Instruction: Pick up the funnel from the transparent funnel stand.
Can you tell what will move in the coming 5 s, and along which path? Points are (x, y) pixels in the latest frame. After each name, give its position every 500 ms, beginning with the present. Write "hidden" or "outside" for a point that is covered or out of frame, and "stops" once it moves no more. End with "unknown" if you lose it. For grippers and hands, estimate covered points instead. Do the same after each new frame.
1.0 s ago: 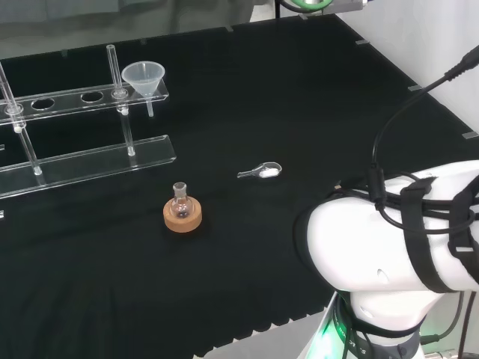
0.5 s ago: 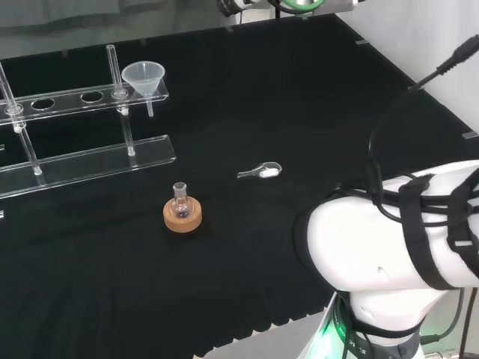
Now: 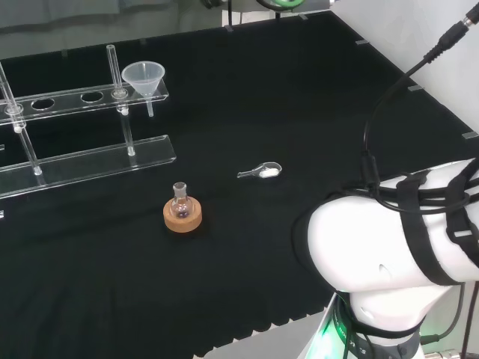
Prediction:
robot's hand: outside outside outside outside outside (139, 7) (122, 22) (111, 26) (106, 33) (107, 40) (113, 56)

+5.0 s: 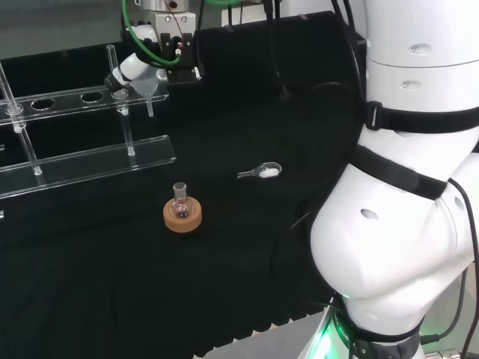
robot's hand: (113, 56) (111, 66) (112, 68) (117, 69) (119, 71) (120, 72) (121, 74) (124, 77) (128, 77) (129, 78) (121, 72)

